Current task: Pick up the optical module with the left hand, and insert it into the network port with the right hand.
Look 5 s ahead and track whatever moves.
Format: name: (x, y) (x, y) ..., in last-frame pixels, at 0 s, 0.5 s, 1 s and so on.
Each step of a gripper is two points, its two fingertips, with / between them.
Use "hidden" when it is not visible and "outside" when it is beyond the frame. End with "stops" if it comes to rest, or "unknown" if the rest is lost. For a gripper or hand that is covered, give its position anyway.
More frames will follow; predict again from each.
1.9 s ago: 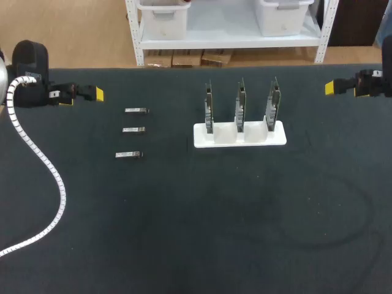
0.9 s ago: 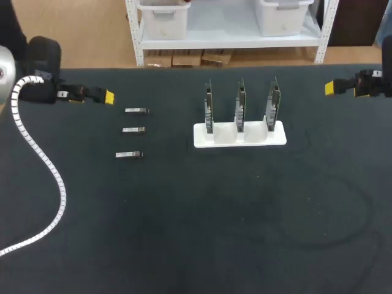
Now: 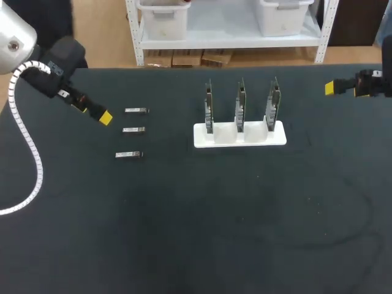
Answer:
silver optical module: (129, 155) (129, 155) (129, 155) (129, 155) (129, 155) (129, 155) (129, 155) (129, 155) (129, 155) (134, 145) (138, 135)
robot's left gripper: (86, 109)/(107, 121) (101, 104)/(118, 122) (114, 127)/(117, 149) (113, 133)/(120, 153) (118, 139)/(125, 159) (106, 144)/(112, 165) (114, 142)/(117, 165) (115, 142)/(118, 163) (117, 144)/(121, 166) (118, 150)/(120, 163) (128, 149)/(129, 152)

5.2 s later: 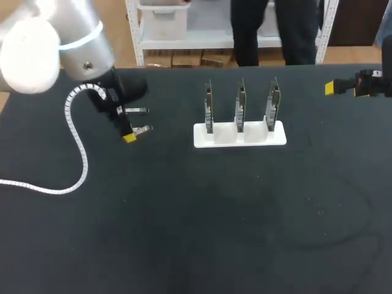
silver optical module: (140, 130) (153, 98) (153, 88) (151, 85) (190, 52) (208, 55) (213, 56) (217, 59) (217, 57) (217, 53) (214, 56)
robot's left gripper: (130, 136)/(131, 139) (145, 102)/(145, 106) (144, 94)/(144, 98) (145, 91)/(145, 96) (188, 57)/(188, 62) (206, 63)/(207, 67) (212, 63)/(213, 68) (217, 66)/(217, 71) (211, 73)/(212, 78) (213, 64)/(214, 68) (216, 66)/(216, 69)

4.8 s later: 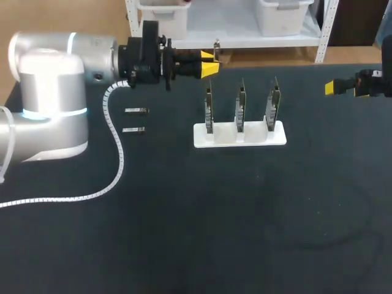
silver optical module: (217, 52) (211, 61) (214, 59) stops
robot's left gripper: (217, 62)/(217, 66) (211, 71)/(211, 75) (214, 70)/(215, 73) stops
robot's right gripper: (328, 91)/(355, 93) (328, 91)/(355, 93) (328, 91)/(355, 93) (328, 91)/(355, 93) (313, 86)/(339, 81) (293, 89)/(314, 74) (274, 86)/(291, 66) (272, 84)/(285, 65) (272, 85)/(280, 64) (256, 72)/(254, 43) (231, 69)/(224, 43)

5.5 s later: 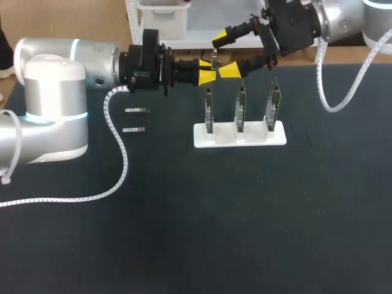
robot's left gripper: (215, 70)/(215, 74) (215, 70)/(215, 74) (215, 70)/(215, 74) (215, 70)/(215, 74) (215, 70)/(215, 74) (215, 70)/(215, 74) (215, 70)/(215, 74) (215, 71)/(215, 74) (214, 61)/(215, 83) (186, 69)/(190, 90) (176, 67)/(179, 89)
robot's right gripper: (220, 71)/(213, 45) (213, 68)/(205, 41) (216, 69)/(208, 44) (214, 69)/(207, 44) (214, 71)/(207, 46) (213, 70)/(206, 45) (211, 61)/(208, 54) stops

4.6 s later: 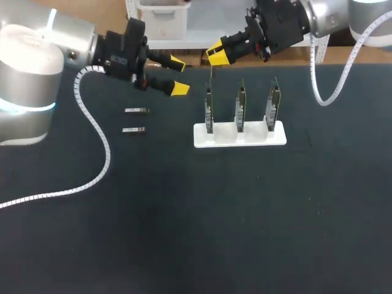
silver optical module: (213, 62) (213, 62) (211, 74) (209, 77) (209, 78) (208, 78) (208, 79) (208, 85) (209, 91) stops
robot's left gripper: (183, 68)/(187, 89) (175, 67)/(179, 89) stops
robot's right gripper: (210, 59)/(209, 55) (210, 59)/(209, 55) (209, 71)/(208, 67) (207, 73)/(206, 70) (206, 75)/(205, 72) (205, 73)/(204, 69) (204, 75)/(203, 72) (207, 79)/(205, 75) (207, 82)/(203, 72) (209, 79)/(204, 66) (206, 73)/(206, 72)

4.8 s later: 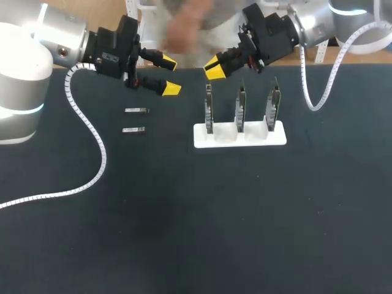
robot's right gripper: (207, 74)/(206, 71) (208, 81)/(208, 81) (206, 84)/(206, 84) (206, 85)/(206, 85) (206, 87)/(206, 87) (211, 62)/(211, 62) (235, 59)/(232, 53) (260, 71)/(249, 47) (267, 70)/(257, 46) (266, 69)/(256, 45) (277, 66)/(266, 43)

